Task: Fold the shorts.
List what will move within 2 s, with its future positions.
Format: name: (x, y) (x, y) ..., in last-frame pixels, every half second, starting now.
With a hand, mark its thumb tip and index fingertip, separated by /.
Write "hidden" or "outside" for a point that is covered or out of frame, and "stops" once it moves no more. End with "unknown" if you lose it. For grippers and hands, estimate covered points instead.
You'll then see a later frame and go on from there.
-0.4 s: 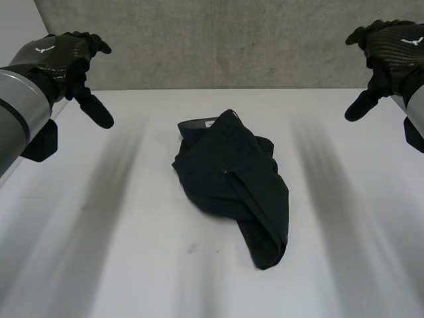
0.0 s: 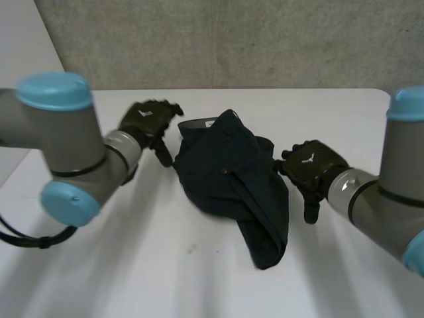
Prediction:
dark shorts: (235, 179) (235, 179) (174, 144) (195, 154) (223, 180)
left robot hand: (168, 163)/(181, 113) (185, 177)/(198, 136) (120, 99)/(118, 63) (254, 144)/(269, 106) (168, 144)/(190, 76)
right robot hand: (311, 220)/(277, 164) (305, 233)/(274, 178) (305, 233)/(274, 178) (315, 215)/(293, 158) (325, 195)/(303, 137)

